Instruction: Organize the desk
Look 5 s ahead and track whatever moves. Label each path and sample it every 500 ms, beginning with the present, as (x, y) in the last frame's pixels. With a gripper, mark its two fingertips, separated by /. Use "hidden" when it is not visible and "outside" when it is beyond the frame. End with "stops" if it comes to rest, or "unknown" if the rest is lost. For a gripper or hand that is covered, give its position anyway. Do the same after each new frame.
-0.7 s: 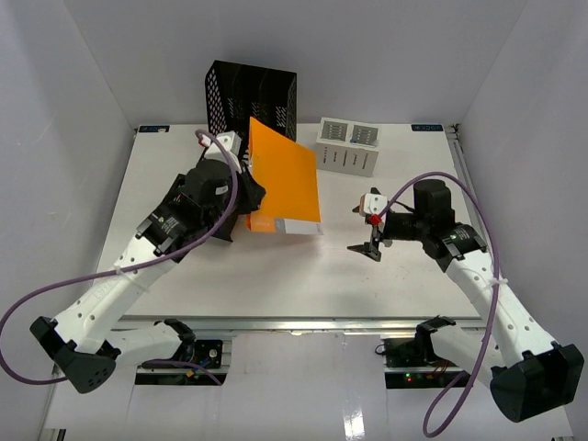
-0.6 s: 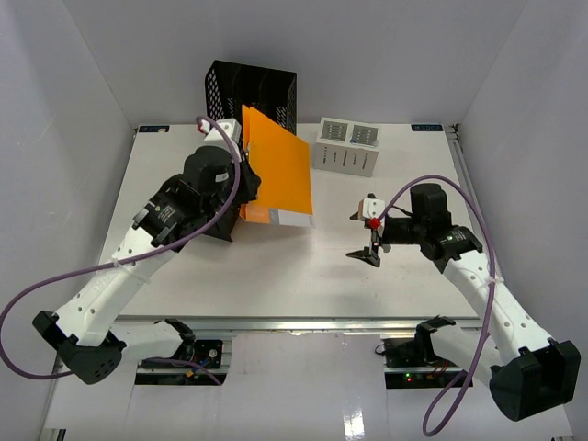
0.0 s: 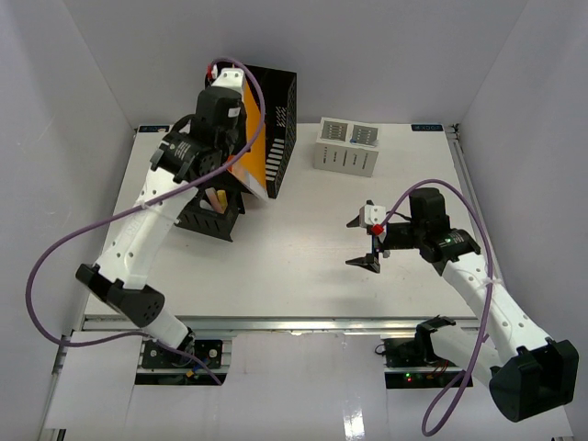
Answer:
orange folder: (248, 143) (256, 124) (263, 114) (269, 121) (261, 122) (255, 120) (254, 120) (254, 120) (261, 113) stops
robot's left gripper: (234, 135)/(239, 135) (243, 112)/(248, 112) (250, 96)/(254, 97) (261, 114)/(265, 116) (247, 87)/(280, 95) (200, 104)/(230, 103) (200, 174)/(228, 166) (225, 151)/(248, 151) (236, 125)/(240, 125) (239, 102)/(248, 103) (222, 97)/(251, 100)
robot's right gripper: (345, 261)/(346, 226) (345, 262)/(346, 227) (345, 263)/(345, 229) (345, 263)/(345, 229) (351, 256)/(354, 223) (358, 253)/(366, 222) (358, 252)/(366, 221) (358, 252)/(365, 221) (358, 253)/(365, 222) (358, 253)/(365, 222) (361, 250)/(370, 220)

